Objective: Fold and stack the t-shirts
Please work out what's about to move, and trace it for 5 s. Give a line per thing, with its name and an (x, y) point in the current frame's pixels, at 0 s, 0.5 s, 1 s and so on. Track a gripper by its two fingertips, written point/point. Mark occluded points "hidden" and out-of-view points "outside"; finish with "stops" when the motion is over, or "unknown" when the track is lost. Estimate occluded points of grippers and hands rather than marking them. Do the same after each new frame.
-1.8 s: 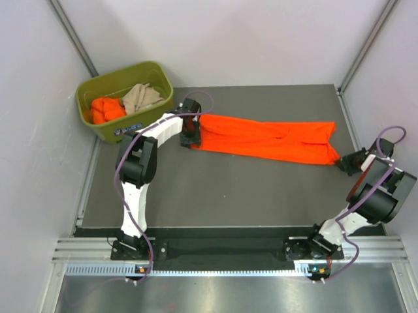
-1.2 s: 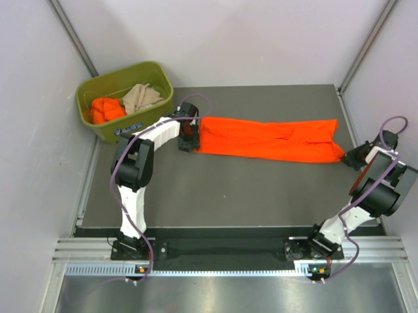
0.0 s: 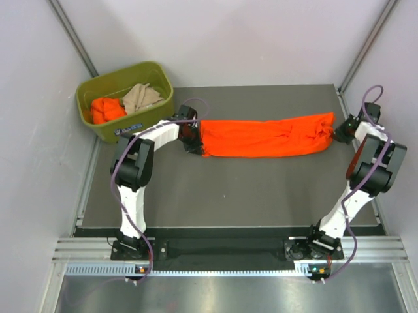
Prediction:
orange t-shirt: (266, 137) (262, 141) (258, 145) (256, 147) (257, 146) (258, 143) stops
robot's left gripper: (204, 154)/(204, 154) (212, 185)/(212, 185) (212, 184)/(223, 184) (195, 154)/(206, 153) (201, 164)/(207, 164) (203, 174)/(203, 174) (202, 169)/(205, 169) (202, 164)/(212, 163) (202, 170)/(210, 169) (199, 172)/(208, 170) (199, 167)/(208, 166)
robot's right gripper: (331, 136)/(331, 137) (324, 117)/(324, 118) (306, 107)/(309, 110) (312, 112)/(322, 122) (309, 116)/(314, 121) (306, 108)/(306, 108) (300, 101)/(307, 111) (296, 134)/(307, 144) (246, 185)/(254, 191) (240, 186)/(245, 191) (238, 189)/(243, 194)

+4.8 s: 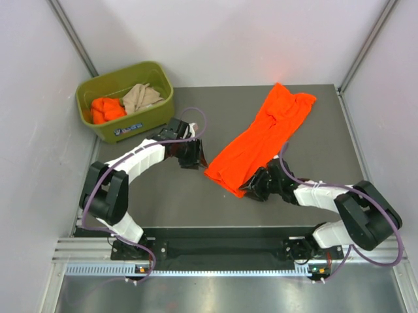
orange t-shirt: (259, 141) (260, 143) (260, 146) (261, 148) (261, 148) (260, 148) (259, 152) (256, 156) (254, 160) stops
robot's left gripper: (199, 168)/(207, 167) (197, 167)/(206, 166) (200, 171)/(210, 169) (203, 182)/(213, 180) (208, 179)/(216, 178) (212, 181)/(213, 180) (211, 185)/(211, 185) (208, 194)/(208, 194) stops
robot's right gripper: (240, 188)/(245, 193) (238, 192)/(239, 193) (247, 206)/(252, 209) (251, 196)/(259, 200) (248, 200)/(257, 204) (243, 204)/(249, 207) (251, 213)/(251, 214) (252, 218)/(252, 218) (250, 218)/(256, 222) (247, 215)/(252, 219) (248, 213)/(253, 219)

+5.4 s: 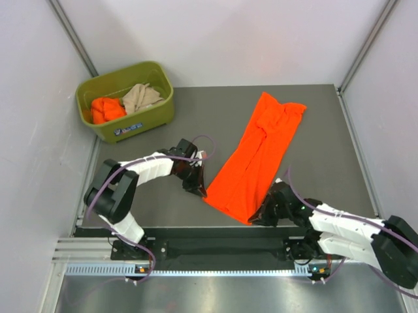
orange t-shirt: (253, 160) (263, 145) (267, 139) stops
robot's left gripper: (206, 196)/(206, 196) (228, 157)/(228, 157) (244, 137)/(244, 137) (246, 132)/(246, 132) (245, 133)/(245, 133) (230, 132)/(240, 129) (217, 154)/(225, 153) (215, 157)/(222, 156) (213, 158)/(221, 157) (217, 159)/(227, 158) (224, 158)/(228, 157)
robot's right gripper: (250, 220)/(250, 220) (273, 189)/(273, 189) (286, 160)/(286, 160) (286, 155)/(286, 155) (284, 152)/(285, 153) (291, 141)/(299, 149) (255, 142)/(267, 146) (256, 146)/(267, 151) (261, 131)/(272, 135) (267, 129)/(285, 133) (269, 185)/(275, 187)

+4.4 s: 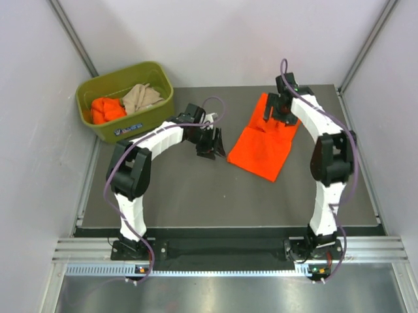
orange t-shirt: (266, 137) (266, 137) (267, 137) (268, 137) (268, 137) (268, 137) (266, 140) (260, 153) (260, 157) stops
robot's left gripper: (216, 158)/(226, 157) (224, 158)/(227, 158) (226, 160)/(231, 160) (226, 161)/(232, 160) (230, 162)/(233, 162) (233, 161)/(233, 161) (227, 167)/(227, 167) (222, 183)/(222, 183) (215, 185)/(222, 186) (218, 190)/(228, 189) (219, 188)/(229, 187)
robot's right gripper: (268, 122)/(285, 125) (269, 182)/(275, 184) (271, 179)/(276, 182) (274, 180)/(275, 180) (277, 180)/(278, 180) (277, 180)/(278, 180) (282, 184)/(282, 184) (281, 196)/(282, 197) (277, 198)/(286, 204) (275, 196)/(284, 204) (276, 195)/(285, 201)

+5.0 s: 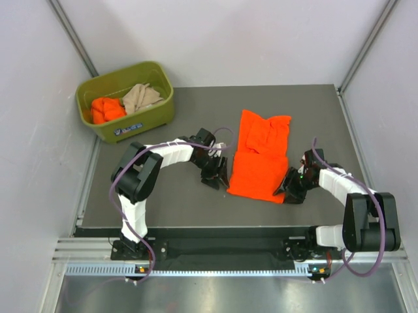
orange t-shirt: (261, 158) (261, 158) (260, 159) (260, 160) (259, 161) (263, 152) (263, 143) stops
robot's left gripper: (219, 188)/(229, 187) (223, 184)/(232, 183) (229, 183)/(236, 182) (234, 186)/(234, 186) (230, 188)/(230, 188) (240, 161)/(240, 161) (244, 127)/(244, 127) (247, 127)/(247, 127) (238, 125)/(247, 119) (229, 134)/(236, 130) (223, 155)/(231, 152)
robot's right gripper: (275, 195)/(284, 201) (277, 192)/(286, 199) (276, 190)/(285, 196) (276, 191)/(277, 192) (276, 199)/(276, 199) (279, 172)/(279, 172) (283, 141)/(283, 141) (284, 137)/(284, 137) (287, 125)/(292, 131) (283, 126)/(296, 132) (260, 142)/(271, 146)

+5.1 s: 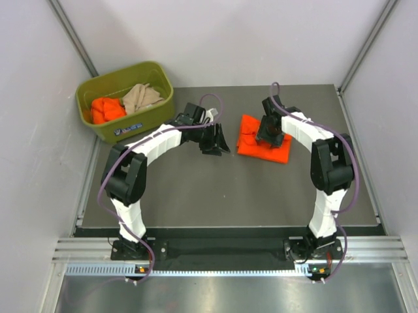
robot's left gripper: (222, 154)/(230, 152) (219, 155)/(227, 152) (218, 155)/(227, 152) (242, 147)/(249, 144) (244, 152)/(249, 150) (236, 131)/(242, 131) (245, 121)/(252, 124) (242, 118)/(251, 123) (248, 123)/(248, 123) (247, 112)/(248, 112) (230, 113)/(244, 112)
robot's right gripper: (259, 143)/(270, 147) (257, 130)/(267, 134) (269, 104)/(281, 108) (280, 121)/(288, 123) (283, 121)/(290, 123) (287, 111)/(297, 115) (294, 116)/(304, 120) (291, 118)/(301, 122) (288, 121)/(299, 125) (279, 133)/(289, 137) (279, 132)/(289, 136)

